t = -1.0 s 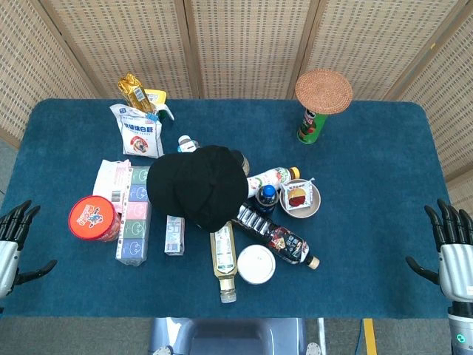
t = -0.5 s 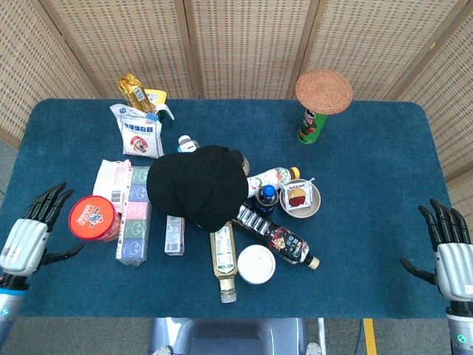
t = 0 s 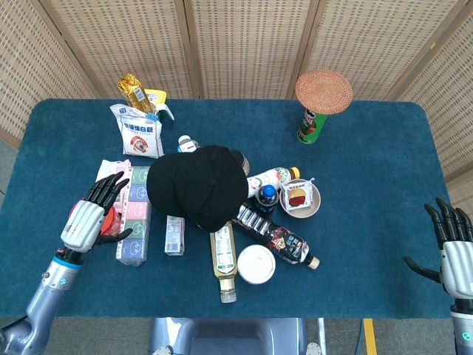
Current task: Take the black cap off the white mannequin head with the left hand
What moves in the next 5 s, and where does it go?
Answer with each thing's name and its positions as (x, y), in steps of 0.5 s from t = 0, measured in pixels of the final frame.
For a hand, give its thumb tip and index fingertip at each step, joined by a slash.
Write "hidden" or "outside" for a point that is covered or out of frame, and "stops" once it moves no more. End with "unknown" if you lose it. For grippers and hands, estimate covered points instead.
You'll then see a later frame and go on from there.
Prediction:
black cap: (199, 186) (199, 186) (199, 186) (199, 186) (199, 186) (200, 184) (201, 176) (205, 150) (193, 129) (151, 120) (148, 140)
left hand: (132, 230)/(129, 180) (150, 220)/(145, 172) (160, 216)/(153, 169) (163, 216)/(158, 167) (166, 215)/(165, 164) (165, 210)/(165, 172) (158, 202)/(154, 177) (160, 193)/(158, 172) (147, 173)/(141, 150) (114, 164)/(103, 142) (116, 173)/(108, 155)

